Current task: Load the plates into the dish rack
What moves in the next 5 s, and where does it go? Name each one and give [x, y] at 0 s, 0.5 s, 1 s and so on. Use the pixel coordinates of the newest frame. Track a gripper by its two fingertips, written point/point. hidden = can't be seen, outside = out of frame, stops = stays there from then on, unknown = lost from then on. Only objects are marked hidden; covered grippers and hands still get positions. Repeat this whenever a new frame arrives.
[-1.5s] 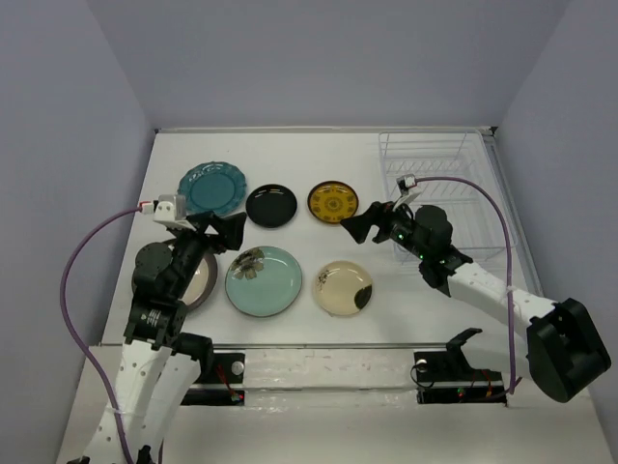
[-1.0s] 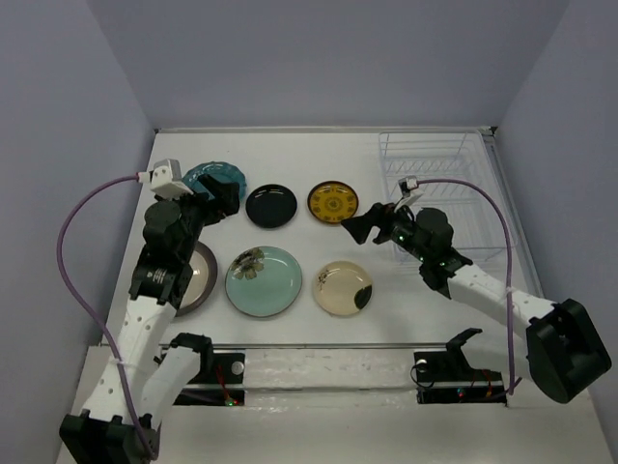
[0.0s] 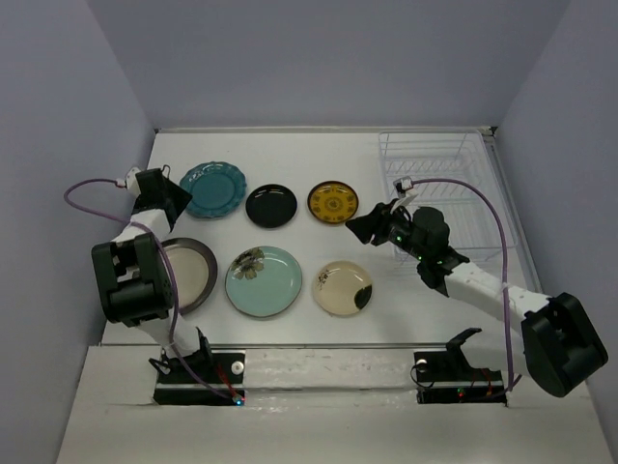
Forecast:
teal scalloped plate: [212, 189] [217, 187] [219, 182] [212, 157] [264, 184] [298, 206] [327, 199] [419, 146] [501, 158] [487, 145] [483, 147]
robot's left gripper: [175, 210]/[186, 195] [192, 203]/[196, 197] [193, 194]/[193, 193] [179, 162]/[179, 162] [226, 181]/[226, 181] [256, 197]/[256, 197] [232, 199]/[256, 201] [251, 238]/[275, 252] [259, 248]/[280, 268] stops
robot's right gripper: [345, 222]/[353, 219] [343, 223]/[352, 220] [338, 227]/[351, 223] [323, 222]/[340, 215] [308, 195]/[321, 188] [307, 204]/[308, 203] [340, 191]/[343, 190] [433, 145]/[438, 146] [511, 156]/[516, 157] [499, 141]/[504, 141] [495, 142]/[500, 143]

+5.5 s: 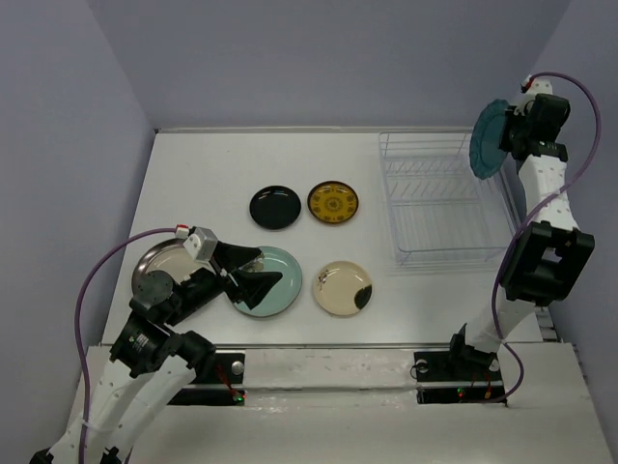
teal scalloped plate: [491, 139] [480, 153] [477, 162] stops
small black plate: [275, 207] [275, 207] [275, 207] [275, 207] [275, 207] [274, 206] [270, 204] [309, 151] [393, 133] [415, 154] [401, 169]
robot's right gripper: [503, 135]/[508, 135] [494, 148]/[499, 148] [481, 143]/[506, 146] [375, 115]/[401, 116] [281, 211]/[289, 215] [290, 216]/[296, 223] [289, 216]/[289, 216] [316, 170]/[316, 170] [432, 150]/[432, 150] [429, 159]/[429, 159] [415, 169]/[418, 169]

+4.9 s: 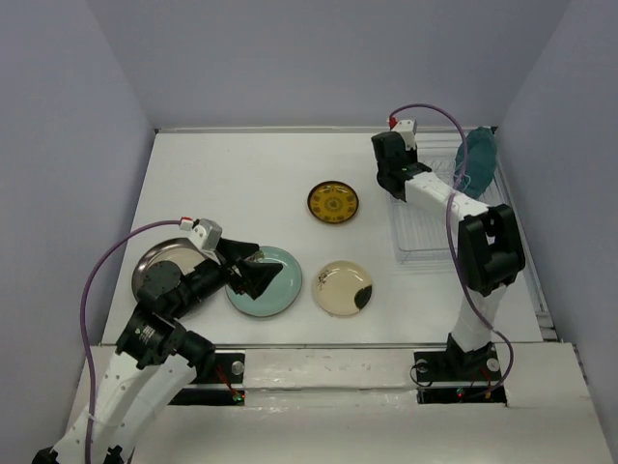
light green flower plate: [264, 281] [264, 281] [261, 283] [257, 285] [253, 287] [317, 209] [439, 131] [433, 156] [418, 167] stops
robot's left gripper: [260, 245]/[282, 263] [257, 241]/[281, 254] [235, 229]/[265, 238] [232, 229]/[261, 236] [230, 229]/[260, 237] [227, 229]/[257, 238] [230, 230]/[259, 241] [231, 231]/[260, 242] [238, 231]/[266, 241] [261, 241]/[286, 246] [293, 274]/[315, 276]
robot's right gripper: [417, 169]/[417, 169] [402, 155]/[420, 156] [295, 238]/[306, 234] [281, 270]/[291, 269] [279, 273]/[279, 273] [348, 175]/[348, 175] [471, 127]/[471, 127] [460, 146]/[460, 146] [437, 155]/[437, 155] [420, 161]/[447, 162] [405, 196]/[429, 201]

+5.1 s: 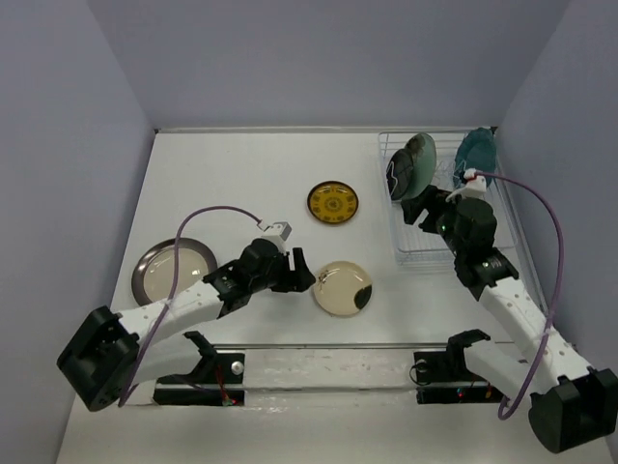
small cream plate with dark patch: [343, 288] [345, 288] [346, 274] [340, 262] [368, 232] [458, 158] [469, 138] [441, 164] [429, 173] stops
robot's left gripper: [294, 276]/[315, 277] [319, 281]/[324, 282] [321, 261]/[321, 261] [312, 250]/[312, 250] [282, 220]/[311, 230] [265, 224]/[296, 234] [266, 225]/[297, 236] [266, 225]/[297, 236] [277, 222]/[306, 229] [299, 215]/[325, 213] [316, 199]/[317, 199]
robot's right gripper: [404, 200]/[427, 204] [388, 222]/[406, 224] [376, 231]/[390, 228] [352, 259]/[354, 256] [372, 224]/[372, 224] [470, 164]/[471, 165] [471, 147]/[473, 147] [451, 167]/[452, 167] [442, 178]/[460, 183] [452, 186]/[468, 195] [431, 200]/[445, 205]

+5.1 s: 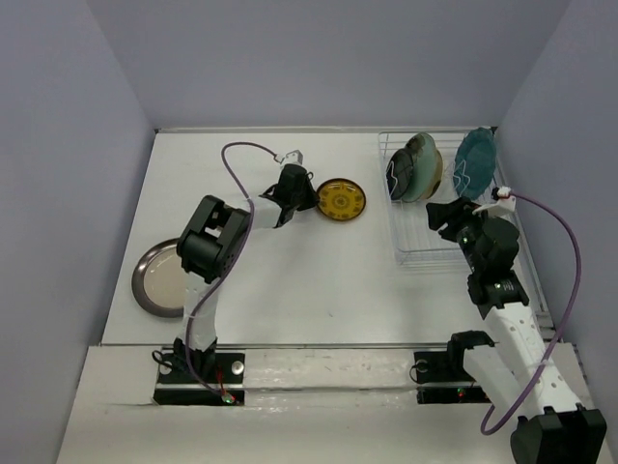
yellow patterned plate: [341, 199] [341, 221] [348, 236] [395, 198] [443, 160] [457, 152] [444, 167] [439, 173] stops
cream plate with metallic rim: [175, 277] [175, 277] [175, 277] [175, 277] [175, 277] [175, 277] [175, 277] [175, 277] [175, 277] [173, 278] [197, 259]
robot's left gripper: [317, 196]/[317, 196] [301, 203]/[301, 203] [316, 226]/[316, 226] [285, 225]/[308, 231] [248, 228]/[276, 238] [248, 232]/[277, 244] [248, 233]/[276, 246] [228, 226]/[258, 234] [185, 224]/[217, 223] stops
robot's right gripper: [426, 203]/[440, 208] [391, 215]/[409, 213] [356, 234]/[365, 231] [392, 192]/[392, 192] [491, 128]/[492, 128] [472, 156]/[473, 156] [453, 166]/[474, 168] [394, 132]/[418, 134] [232, 255]/[249, 252] [195, 273]/[206, 275] [210, 277]/[210, 277]

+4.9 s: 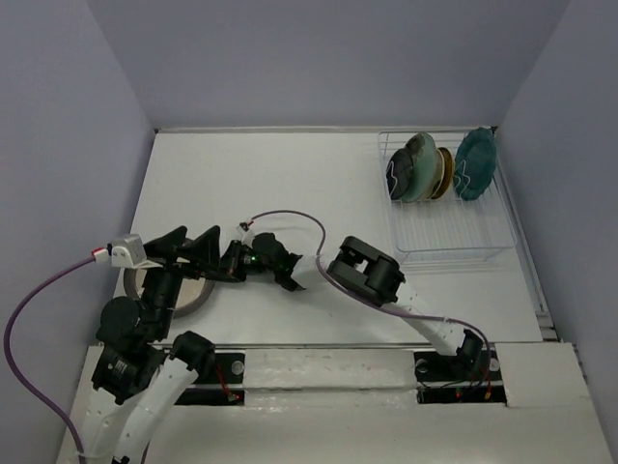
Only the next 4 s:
cream plate with metallic rim: [169, 279] [280, 201] [390, 128] [479, 103] [463, 147] [460, 150] [454, 156] [447, 162] [449, 162]
robot's left gripper: [185, 225]/[216, 224] [184, 226]/[215, 226] [191, 227]/[222, 229] [196, 228]/[226, 232] [197, 228]/[227, 233] [198, 229]/[228, 234] [198, 229]/[228, 233] [198, 228]/[228, 233] [214, 225]/[244, 228]
robot's right gripper: [205, 276]/[205, 276] [247, 241]/[248, 241] [431, 131]/[432, 131] [500, 107]/[500, 107] [484, 138]/[484, 138] [485, 134]/[486, 134] [472, 145]/[485, 146] [468, 132]/[489, 137] [416, 141]/[440, 141]

